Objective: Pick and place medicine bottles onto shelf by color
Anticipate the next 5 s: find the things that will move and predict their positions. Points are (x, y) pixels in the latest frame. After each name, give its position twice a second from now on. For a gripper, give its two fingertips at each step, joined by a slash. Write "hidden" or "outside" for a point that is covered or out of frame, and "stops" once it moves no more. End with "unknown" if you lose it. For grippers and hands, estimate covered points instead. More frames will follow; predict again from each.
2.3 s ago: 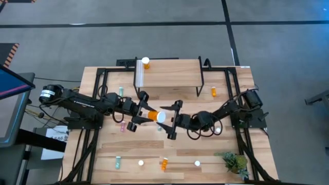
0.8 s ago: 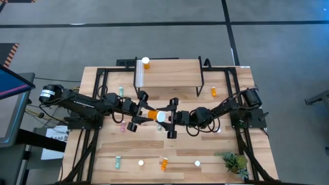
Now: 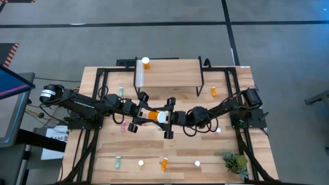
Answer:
large orange bottle with white cap: (157, 116) (157, 116) (158, 117) (159, 114) (159, 112) (162, 112) (163, 108) (164, 108) (164, 108) (164, 108) (161, 106)
robot's left gripper: (157, 111)/(155, 118) (157, 111)/(155, 118) (159, 108)/(156, 119) (154, 102)/(153, 112) (153, 97)/(154, 111) (153, 99)/(154, 112) (160, 98)/(163, 111) (164, 99)/(168, 111) (163, 99)/(167, 110) (164, 103)/(167, 110) (164, 103)/(167, 110)
robot's right gripper: (151, 120)/(153, 108) (152, 120)/(153, 110) (152, 118)/(154, 110) (153, 114)/(156, 107) (154, 113)/(158, 106) (158, 109)/(163, 103) (160, 107)/(164, 101) stops

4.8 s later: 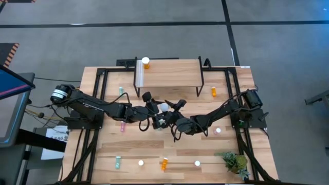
large orange bottle with white cap: (164, 108) (158, 103) (151, 98) (145, 91) (142, 78) (145, 74) stops
robot's left gripper: (164, 103)/(167, 110) (164, 102)/(167, 109) (158, 98)/(161, 105) (143, 84)/(146, 91) (143, 72)/(145, 78) (145, 71)/(147, 76) (145, 71)/(148, 76) (142, 71)/(146, 77) (142, 69)/(145, 76) (139, 71)/(141, 80) (132, 89)/(131, 99)
robot's right gripper: (161, 106)/(165, 101) (160, 107)/(166, 100) (163, 108)/(171, 99) (160, 114)/(167, 103) (160, 118)/(165, 107) (161, 120)/(165, 109) (161, 119)/(165, 108) (161, 119)/(165, 108) (161, 118)/(165, 108) (161, 121)/(165, 110) (163, 123)/(168, 111)

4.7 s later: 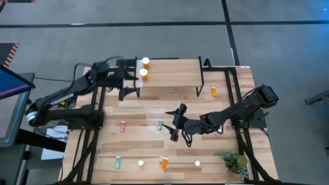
robot's left gripper: (138, 81)/(138, 90) (131, 87)/(131, 97) (132, 87)/(135, 95) (136, 89)/(135, 99) (143, 95)/(142, 104) stops
robot's right gripper: (162, 123)/(166, 112) (165, 123)/(169, 111) (174, 127)/(179, 117) (186, 131)/(190, 121) (203, 135)/(209, 129) (213, 132)/(219, 126) (217, 133)/(223, 127) (216, 129)/(222, 124) (214, 132)/(220, 127) stops

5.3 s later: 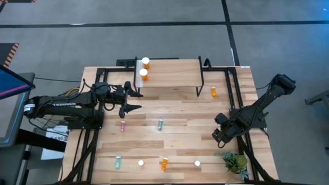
small pink bottle with white cap: hidden hidden hidden (193, 119) (187, 109) (176, 93) (165, 76) hidden hidden hidden hidden
robot's left gripper: (143, 97)/(142, 106) (143, 96)/(142, 106) (143, 96)/(142, 106) (143, 96)/(142, 106) (143, 96)/(142, 106) (143, 94)/(143, 103) (140, 90)/(142, 99) stops
robot's right gripper: (216, 133)/(222, 128) (217, 132)/(220, 129) (214, 132)/(217, 129) (198, 124)/(201, 121) (186, 110)/(188, 106) (172, 89)/(174, 86) (162, 75)/(165, 72) (160, 66)/(163, 63) (160, 65)/(163, 62) (160, 69)/(163, 65) (161, 68)/(163, 65)

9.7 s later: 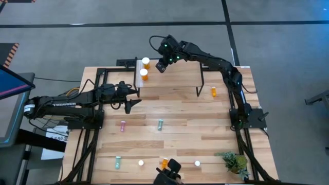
robot's left gripper: (139, 92)/(141, 100) (139, 92)/(141, 100) (139, 92)/(141, 100) (139, 93)/(141, 100) (134, 92)/(136, 100) (128, 95)/(131, 103) (129, 95)/(131, 103) (132, 97)/(135, 105) stops
robot's right gripper: (159, 64)/(161, 61) (159, 64)/(161, 61) (158, 65)/(162, 61) (161, 64)/(165, 60) (168, 81)/(171, 75) (179, 109)/(181, 102) (200, 134)/(202, 128) (200, 157)/(202, 151) (196, 167)/(199, 161) stops

